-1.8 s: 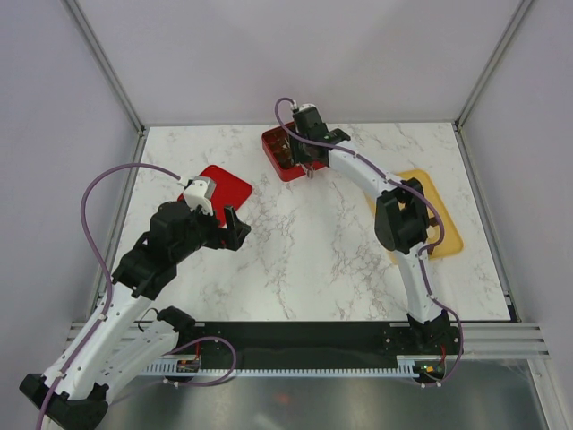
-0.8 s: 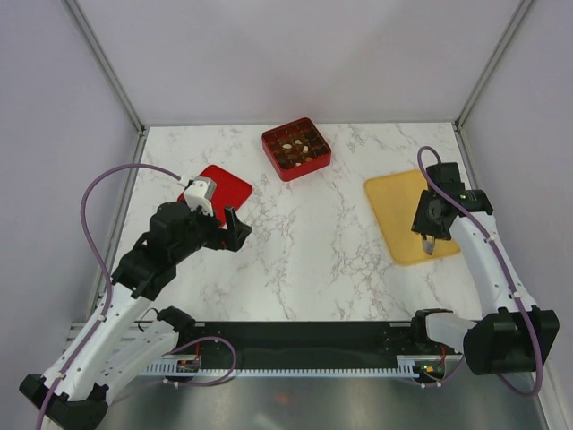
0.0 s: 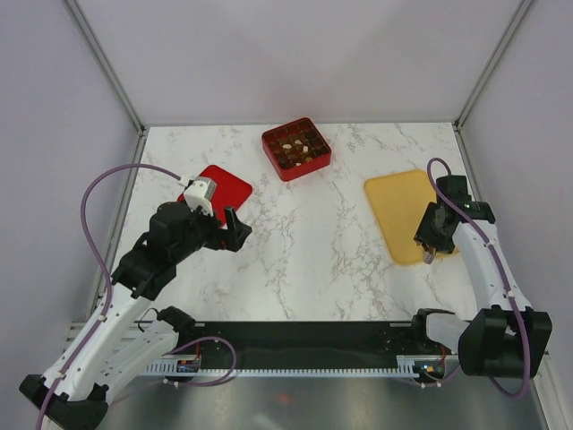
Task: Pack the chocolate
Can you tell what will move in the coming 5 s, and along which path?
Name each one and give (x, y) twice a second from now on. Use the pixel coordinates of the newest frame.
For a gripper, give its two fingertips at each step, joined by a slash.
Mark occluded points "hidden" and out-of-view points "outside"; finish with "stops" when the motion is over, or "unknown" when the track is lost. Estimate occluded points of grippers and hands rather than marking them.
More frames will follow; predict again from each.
metal tongs: (429, 243) (427, 240) (413, 223) (361, 180) (301, 147) (290, 151) (290, 155) (291, 156) (313, 160) (384, 188) (430, 223)
white oval chocolate: hidden hidden hidden (350, 164) (288, 130) (278, 136) (277, 145) (277, 150) stops
robot's right gripper: (419, 243)/(433, 249) (418, 242)/(427, 246) (415, 230)/(423, 233) (355, 176)/(363, 177) (290, 147)/(298, 147) (286, 154)/(293, 153) (285, 157)/(294, 156) (285, 157)/(295, 156) (297, 156)/(307, 155) (390, 188)/(402, 190) (424, 229)/(437, 235)

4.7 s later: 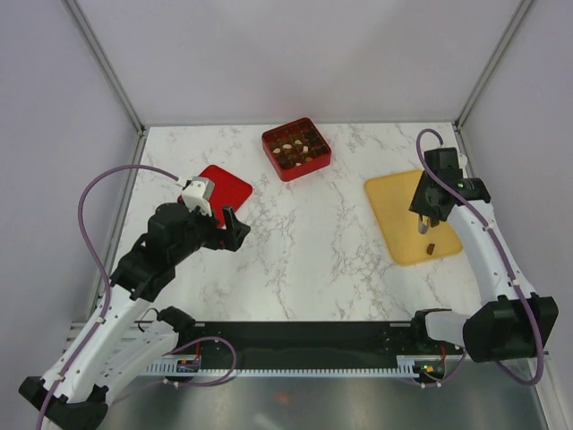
metal tongs: (425, 212) (434, 232) (435, 232) (433, 230) (421, 216) (364, 170) (325, 140) (320, 142) (317, 144) (320, 145) (350, 167)
dark square chocolate: (432, 221) hidden hidden hidden (417, 202) (358, 154) (320, 123) hidden hidden hidden hidden
robot's right gripper: (417, 210)/(430, 214) (423, 230)/(436, 236) (424, 231)/(437, 237) (425, 230)/(435, 235) (416, 220)/(423, 224) (357, 169)/(365, 171) (317, 136)/(325, 136) (310, 136)/(318, 136) (310, 142)/(319, 142) (310, 140)/(320, 139) (337, 143)/(348, 143)

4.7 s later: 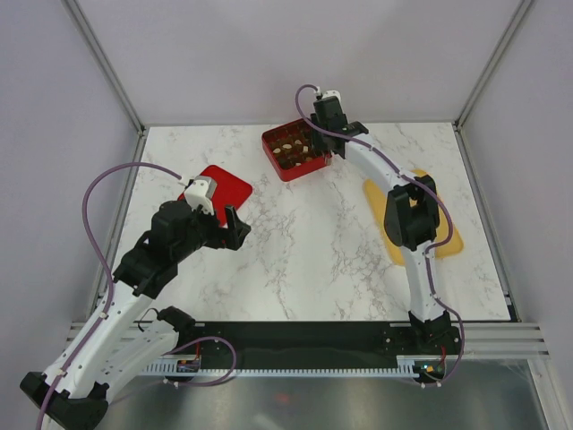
metal tongs: (322, 144) (375, 187) (419, 226) (428, 246) (431, 253) (429, 251) (393, 209) (330, 149) (318, 146) (306, 143) (314, 148)
brown rectangular chocolate: hidden hidden (431, 248) hidden hidden hidden hidden (320, 135) (308, 133) (297, 131) (297, 133)
robot's right gripper: (318, 142)/(328, 141) (361, 169)/(373, 169) (413, 227)/(426, 233) (419, 244)/(432, 250) (421, 255)/(433, 261) (420, 255)/(427, 259) (400, 214)/(406, 217) (318, 144)/(323, 145) (302, 141)/(309, 141) stops

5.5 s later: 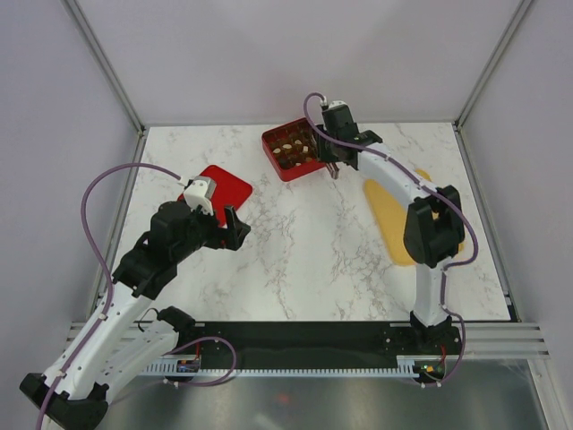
metal tongs: (324, 154) (333, 195) (341, 237) (332, 247) stops
red square lid: (216, 195) (216, 195) (216, 195) (216, 195) (216, 195) (216, 195) (217, 199) (220, 204) (238, 206) (254, 213) (258, 224)
robot's left gripper: (220, 221)/(249, 226) (220, 221)/(248, 226) (220, 222)/(249, 227) (228, 222)/(256, 224) (231, 217)/(259, 214) (229, 195)/(250, 195) (235, 202)/(248, 204) (246, 205)/(246, 205) (262, 191)/(262, 191) (269, 216)/(269, 216) (271, 218)/(271, 218)
robot's right gripper: (320, 156)/(329, 155) (329, 192)/(339, 192) (332, 239)/(343, 239) (323, 251)/(339, 251) (319, 250)/(347, 250) (320, 229)/(347, 228) (324, 228)/(351, 227) (326, 228)/(353, 226) (306, 202)/(330, 190) (304, 211)/(310, 181) (289, 225)/(283, 200)

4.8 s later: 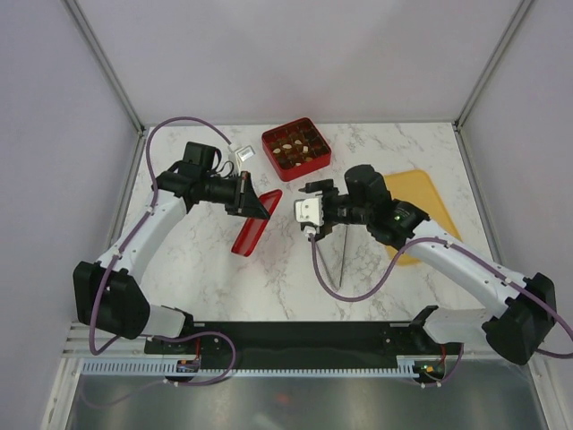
red square lid: (257, 222) (258, 225) (250, 218) (244, 205) (271, 141) (295, 111) (305, 109) (299, 124) (298, 133) (295, 138) (297, 141)
robot's left gripper: (269, 217)/(269, 217) (273, 220)/(273, 220) (275, 221)/(275, 221) (255, 137)/(265, 134) (214, 110)/(228, 100) (240, 139)/(250, 131) (259, 143)/(267, 136) (261, 143)/(268, 136) (263, 149)/(269, 142) stops
robot's right gripper: (300, 220)/(298, 192) (284, 223)/(275, 200) (277, 214)/(276, 211) (275, 213)/(275, 212) (296, 156)/(297, 155) (299, 130)/(299, 130) (304, 128)/(304, 128) (294, 140)/(295, 141) (292, 148)/(292, 149) (288, 152)/(288, 153) (291, 156)/(291, 157)

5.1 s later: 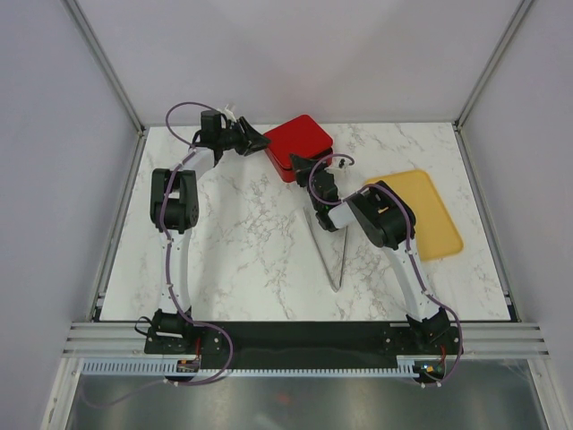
robot's left gripper: (266, 147)/(270, 142) (267, 146)/(271, 141) (269, 147)/(272, 142) (269, 148)/(273, 144) (269, 149)/(273, 144) (269, 152)/(273, 148) (266, 154)/(272, 148) (266, 126)/(268, 125) (287, 154)/(287, 154) (275, 140)/(278, 138) (235, 151)/(256, 154)
robot's right gripper: (291, 156)/(292, 157) (294, 158)/(295, 162) (303, 171)/(305, 176) (323, 126)/(331, 132) (320, 129)/(330, 132) (323, 140)/(326, 142) (327, 140)/(339, 146) (327, 121)/(327, 121) (310, 148)/(310, 148) (316, 133)/(322, 136) (345, 159)/(371, 163)

